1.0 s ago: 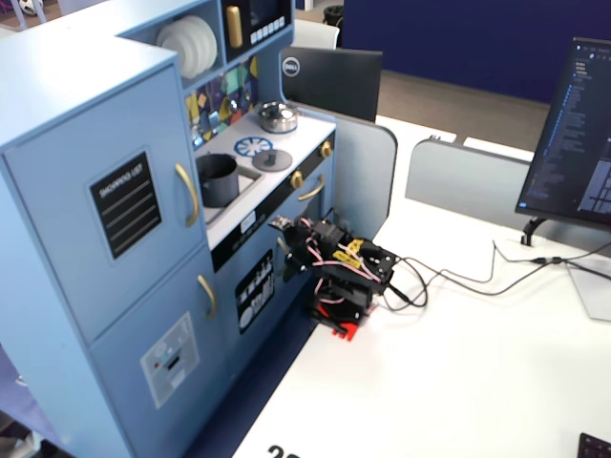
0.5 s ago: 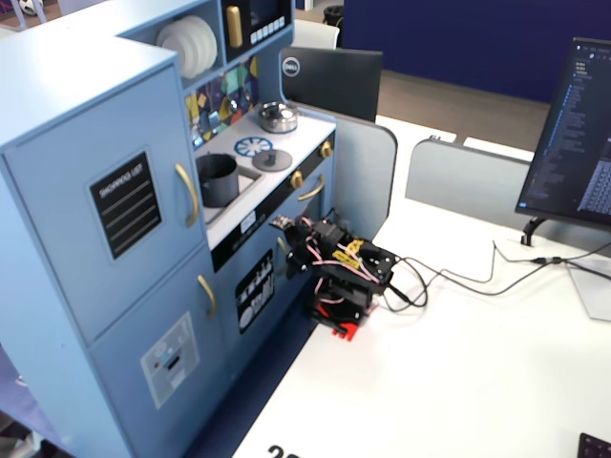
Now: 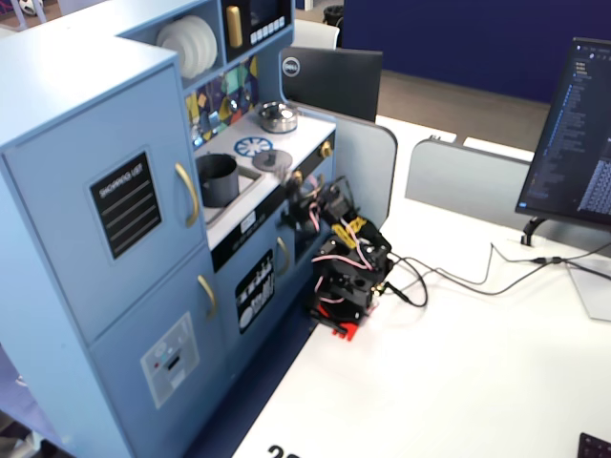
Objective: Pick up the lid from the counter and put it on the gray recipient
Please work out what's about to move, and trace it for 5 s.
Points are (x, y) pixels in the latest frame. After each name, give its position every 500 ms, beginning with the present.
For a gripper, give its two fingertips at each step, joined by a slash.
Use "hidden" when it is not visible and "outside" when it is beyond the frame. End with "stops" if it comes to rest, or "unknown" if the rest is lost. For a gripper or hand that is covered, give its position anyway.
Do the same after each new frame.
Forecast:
gray pot lid: (272, 160) (272, 160) (272, 160) (272, 160) (272, 160) (269, 152) (253, 146) (228, 158) (217, 164) stops
black robot gripper: (281, 228)/(278, 223) (273, 160)/(273, 155) (264, 162)/(271, 155) (259, 163)/(269, 155) (264, 162)/(268, 155) (263, 153)/(266, 147) (247, 146)/(250, 140) (221, 157)/(224, 151) (206, 164)/(211, 156) (201, 167)/(207, 158) (202, 168)/(213, 156)

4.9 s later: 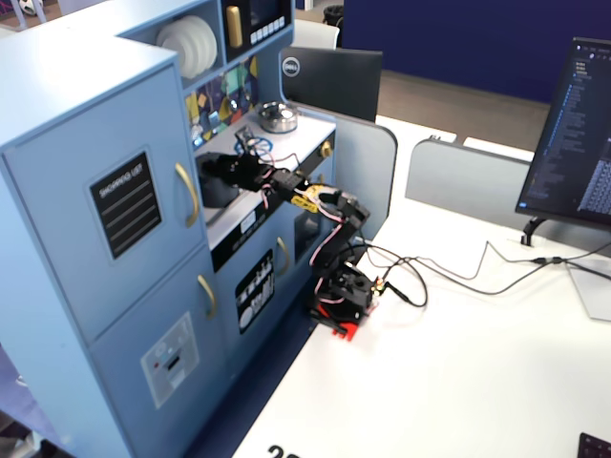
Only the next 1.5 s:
black robot gripper: (201, 168)/(208, 157) (215, 178)/(237, 161) (266, 224)/(271, 217) (278, 275)/(275, 270)

